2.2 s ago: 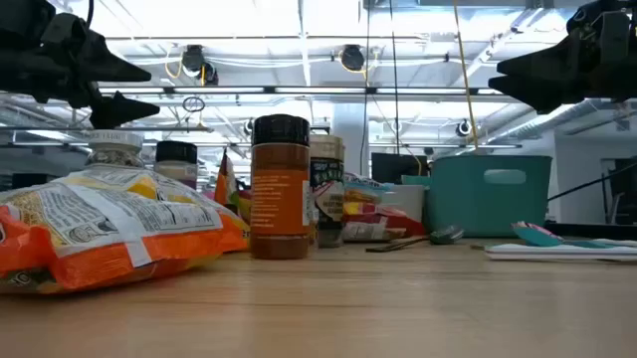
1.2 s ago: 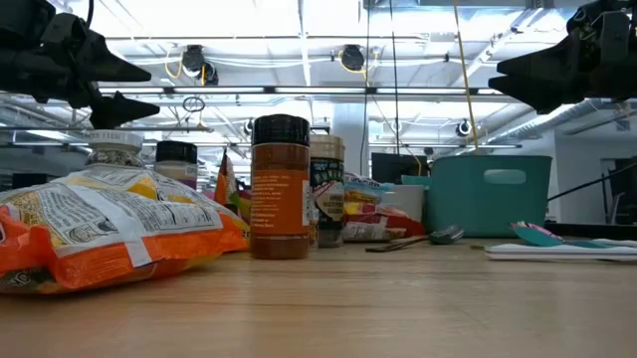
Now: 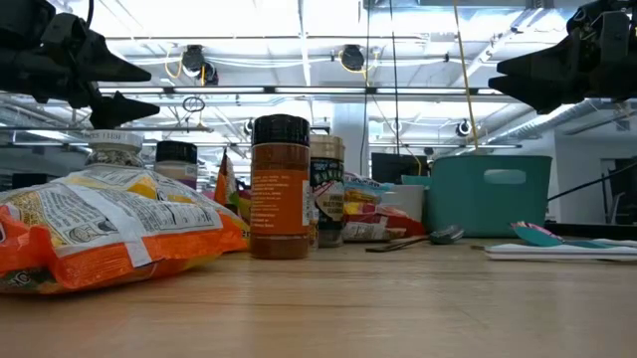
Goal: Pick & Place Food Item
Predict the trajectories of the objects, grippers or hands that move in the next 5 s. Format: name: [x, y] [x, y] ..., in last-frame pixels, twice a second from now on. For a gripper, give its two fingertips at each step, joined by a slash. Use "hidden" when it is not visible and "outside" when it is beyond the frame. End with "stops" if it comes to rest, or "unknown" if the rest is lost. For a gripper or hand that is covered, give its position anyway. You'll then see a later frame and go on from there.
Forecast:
robot's left gripper: [161, 111]/[151, 79] [161, 111]/[151, 79] outside [211, 10]/outside [240, 56]/[240, 21] [253, 56]/[242, 15] [216, 70]/[203, 38] [197, 102]/[191, 73] [201, 140]/[215, 121] [206, 167]/[232, 151] [216, 160]/[244, 141]

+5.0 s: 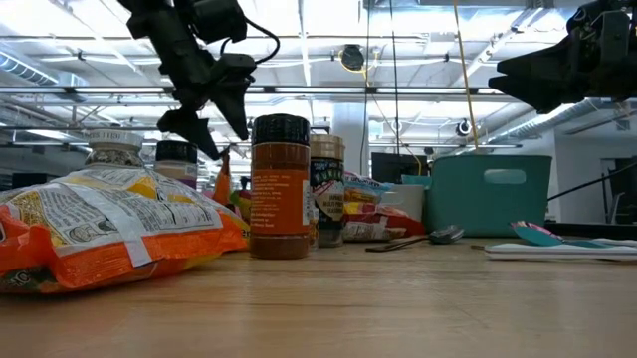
small orange snack packet: [224, 187] [223, 187] [223, 187] [222, 186] [223, 169] [231, 138] [234, 139] [233, 166] [233, 193] stops
robot's left gripper: [216, 160]/[244, 141] [209, 161]/[240, 147] [210, 177]/[242, 165] [221, 165]/[232, 161] [228, 154]/[229, 153] [243, 92]/[243, 92] [244, 138]/[244, 138] [241, 173]/[241, 173] [235, 177]/[237, 176] [232, 168]/[243, 167] [233, 96]/[242, 89]

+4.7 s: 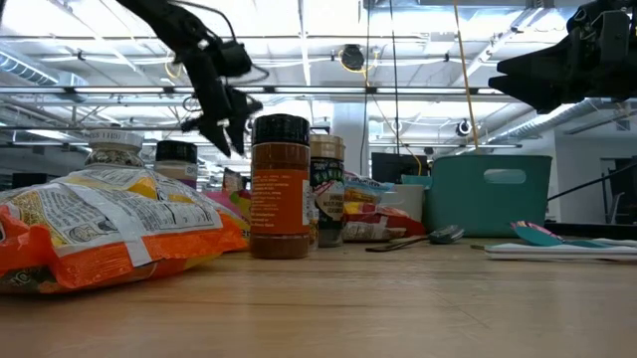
robot's left gripper: [232, 147]/[244, 144] [235, 44]/[239, 31] outside [217, 2]/outside [179, 111]/[180, 94] [174, 147]/[182, 140] [173, 153]/[180, 144] [173, 149]/[177, 136] [169, 152]/[177, 142] [167, 160]/[174, 152] [166, 168]/[170, 163]

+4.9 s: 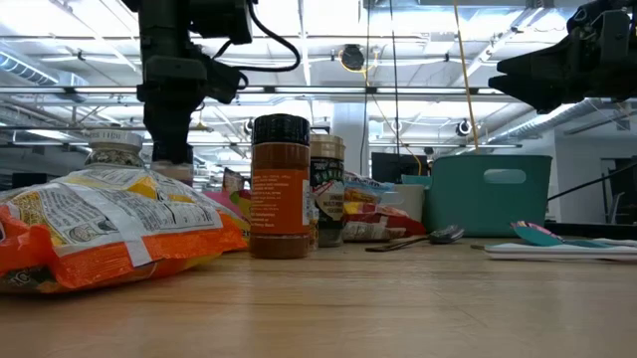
purple-label spice jar with black lid: [172, 195] [172, 192] [209, 153] [242, 134] hidden hidden hidden hidden hidden hidden hidden
robot's left gripper: [167, 168]/[171, 163] [171, 156]/[173, 152] [224, 95]/[230, 91] [240, 125]/[249, 123] [249, 172]/[259, 173] [248, 179]/[261, 182] [254, 174]/[266, 176] [249, 112]/[262, 110] [238, 24]/[245, 7] outside outside

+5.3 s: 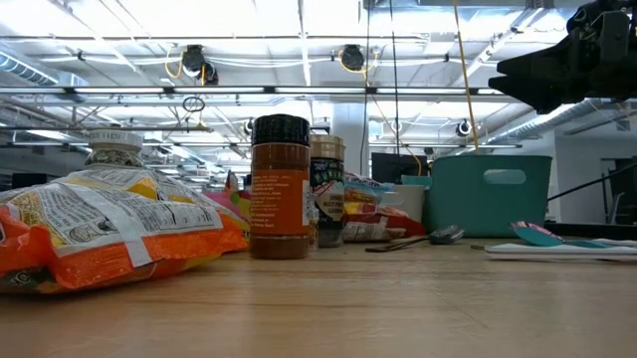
robot's left gripper: outside [196, 15]/outside [143, 123]/[121, 105] [131, 126]/[110, 106] [132, 123]/[111, 105] [133, 132]/[112, 116] [120, 157]/[81, 140] [119, 160]/[111, 148] [122, 188]/[123, 182] [77, 207]/[71, 201] [75, 229]/[70, 234]

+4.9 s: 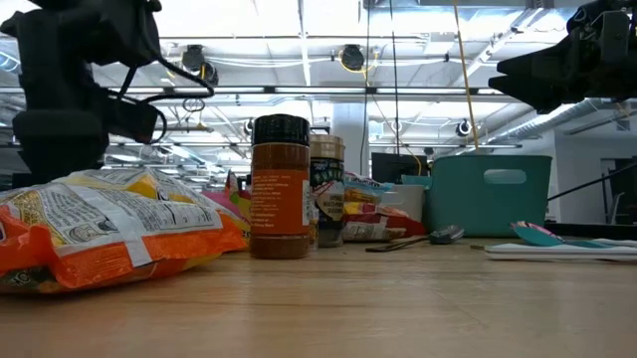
bagel seasoning jar with white lid: hidden hidden hidden [277, 46] [307, 73] [316, 79] [316, 79] [317, 76] hidden hidden hidden
robot's left gripper: [76, 224]/[71, 229] [93, 230]/[90, 235] [204, 96]/[199, 81] [277, 88]/[268, 77] [289, 109]/[284, 102] [294, 109]/[291, 100] [294, 109]/[291, 100] [294, 108]/[291, 99] [266, 46]/[257, 21] outside outside
robot's right gripper: [496, 80]/[490, 91] [496, 80]/[490, 91] [496, 80]/[490, 91] [514, 9]/[499, 38] [505, 5]/[488, 37] [403, 22]/[394, 56] [348, 66]/[351, 90] [348, 77]/[349, 89] [376, 42]/[376, 58] outside/[408, 19] outside

